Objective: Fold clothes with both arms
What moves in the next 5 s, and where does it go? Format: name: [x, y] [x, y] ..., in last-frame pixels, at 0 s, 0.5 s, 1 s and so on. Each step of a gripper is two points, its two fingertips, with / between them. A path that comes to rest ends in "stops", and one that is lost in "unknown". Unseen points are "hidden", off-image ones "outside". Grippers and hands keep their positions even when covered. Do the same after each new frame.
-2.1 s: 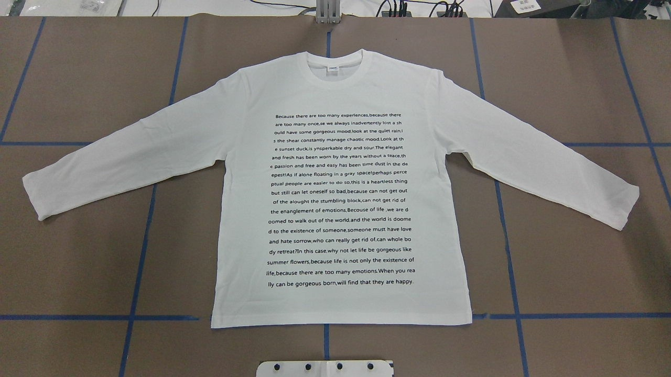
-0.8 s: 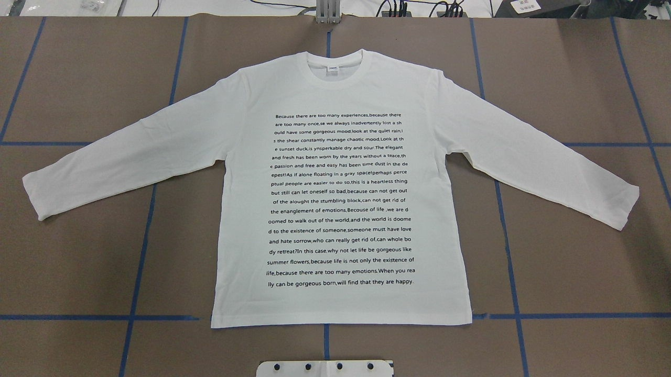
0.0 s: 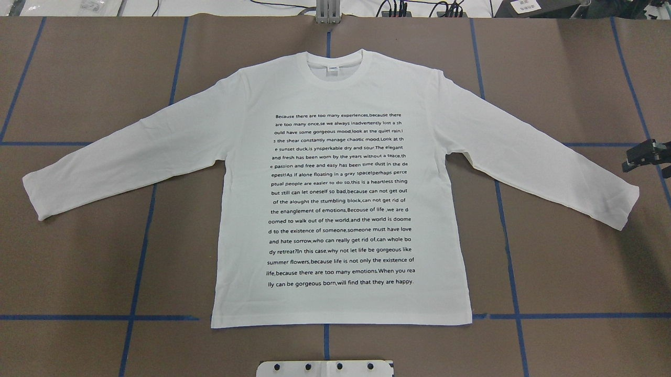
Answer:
white long-sleeve shirt: [333, 185] [333, 185] [333, 185] [333, 185] [333, 185] [333, 185] [330, 184] [320, 184] [311, 186] stops
robot's right gripper: [626, 169]/[663, 174] [624, 171]/[659, 178] [619, 181]/[653, 187] [618, 188]/[646, 193] [630, 192]/[631, 192] [623, 179]/[624, 180] [583, 142]/[583, 142] [458, 89]/[459, 89] [328, 79]/[329, 79] [261, 110]/[262, 110] [243, 120]/[244, 120]

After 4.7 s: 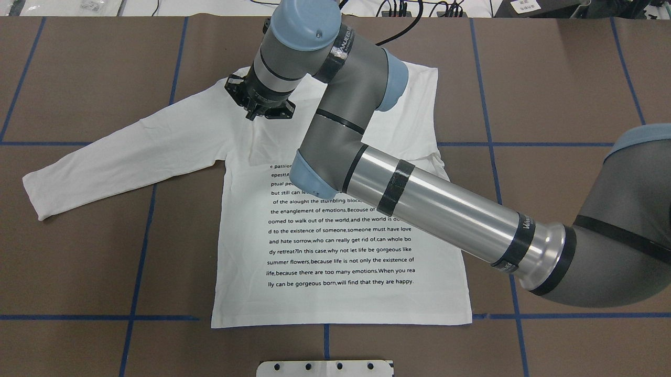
robot's left gripper: outside outside outside outside outside/[9, 139] [1, 152]/[27, 159] [11, 170]/[34, 177] [21, 180]/[39, 186] [22, 183]/[38, 189] [32, 186]/[33, 186] [60, 171]/[60, 171]
robot's right gripper: [251, 116]/[252, 117] [244, 118]/[245, 119] [221, 107]/[237, 116] [224, 86]/[258, 109] [323, 80]/[357, 104] [411, 82]/[445, 103] [428, 83]/[462, 103] [428, 83]/[463, 103] [428, 82]/[462, 102] [431, 83]/[465, 104] [442, 85]/[477, 105]

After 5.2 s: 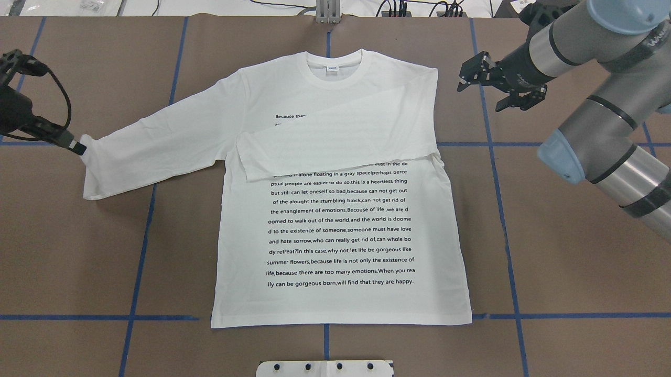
white long-sleeve shirt: [313, 186] [324, 188] [334, 190] [338, 193] stops
robot's left gripper: [86, 152]/[86, 152] [203, 118]/[204, 118] [332, 108]/[332, 107] [412, 132]/[412, 132] [430, 142]/[430, 142] [432, 141]/[438, 140] [425, 138]/[460, 127] [347, 136]/[377, 127] [275, 145]/[307, 141] [263, 149]/[297, 145] [260, 150]/[294, 146]
robot's right gripper: [461, 89]/[496, 107] [539, 104]/[576, 113] [567, 113]/[605, 121] [576, 115]/[613, 124] [580, 118]/[616, 127] [579, 120]/[616, 129] [563, 124]/[599, 137] [495, 172]/[529, 192] [438, 254]/[471, 280] [441, 295]/[471, 322] [451, 307]/[476, 329]

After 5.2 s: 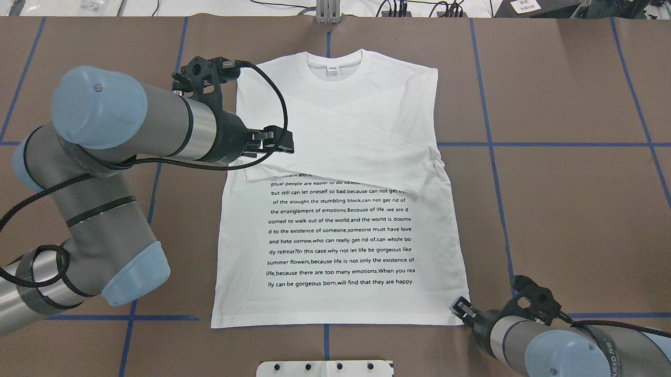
robot's left gripper: [258, 151]/[292, 147] [256, 151]/[290, 147] [256, 151]/[290, 147] [256, 151]/[290, 146] [255, 150]/[291, 146] [254, 153]/[289, 147] [243, 212]/[276, 198] [216, 295]/[250, 280] [208, 324]/[241, 310] [208, 328]/[235, 317] [206, 328]/[227, 319]
robot's right gripper: [455, 308]/[477, 328] [457, 312]/[476, 328] [457, 316]/[475, 332] [459, 318]/[474, 331] [461, 320]/[474, 331] [466, 327]/[466, 327] [468, 326]/[468, 326] [468, 321]/[468, 321] [469, 317]/[469, 317] stops

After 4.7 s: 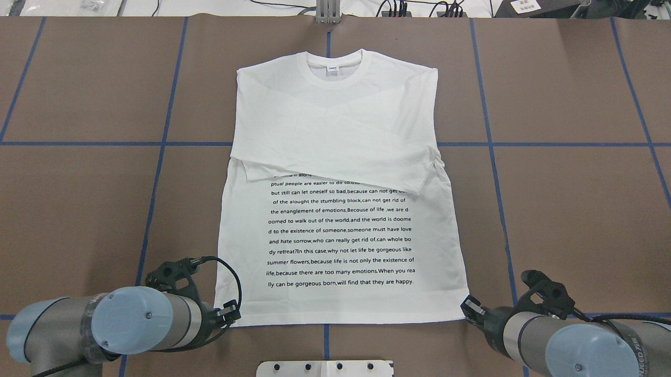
white long-sleeve shirt: [339, 194] [339, 194] [339, 194] [339, 197] [337, 205] [336, 211] [336, 199] [336, 176] [336, 154] [337, 147] [336, 141]
robot's left gripper: [207, 328]/[232, 318] [206, 328]/[227, 319] [217, 323]/[217, 323] [216, 322]/[216, 322] [203, 328]/[203, 328] [196, 336]/[197, 335] [214, 291]/[214, 291] [223, 187]/[223, 186] [225, 128]/[225, 128] [232, 106]/[232, 106] [238, 90]/[238, 90]
robot's right gripper: [471, 316]/[471, 316] [473, 316]/[473, 316] [474, 316]/[474, 316] [471, 321]/[471, 321] [470, 342]/[470, 342] [468, 356]/[468, 356] [471, 304]/[471, 304] [458, 221]/[458, 221] [455, 148]/[455, 148] [442, 110]/[442, 110] [442, 90]/[442, 90]

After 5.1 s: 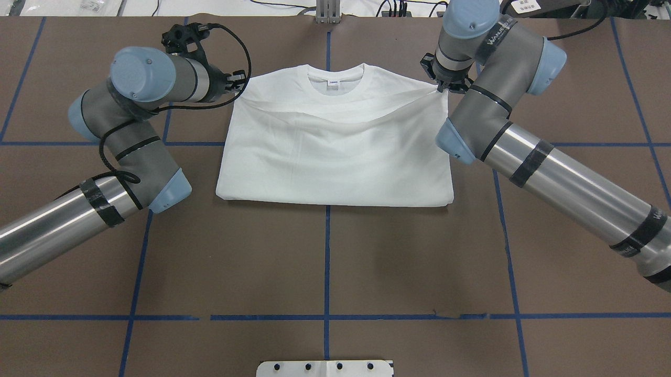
white long-sleeve shirt: [335, 140] [335, 137] [333, 134] [332, 134] [332, 134] [332, 134] [332, 134] [332, 134] [332, 134] [335, 137] [349, 150]
robot's left gripper: [238, 88]/[238, 88] [229, 75]/[229, 75] [231, 70]/[231, 70] [229, 71]/[235, 70] [226, 72]/[238, 68] stops
robot's right gripper: [442, 89]/[442, 89] [443, 86]/[443, 86] [441, 86]/[441, 86] [439, 87]/[440, 87] [429, 76]/[443, 85] [424, 101]/[446, 119] [424, 149]/[448, 173] [424, 170]/[448, 194] [426, 178]/[447, 199] [436, 189]/[439, 192] [444, 202]/[444, 203]

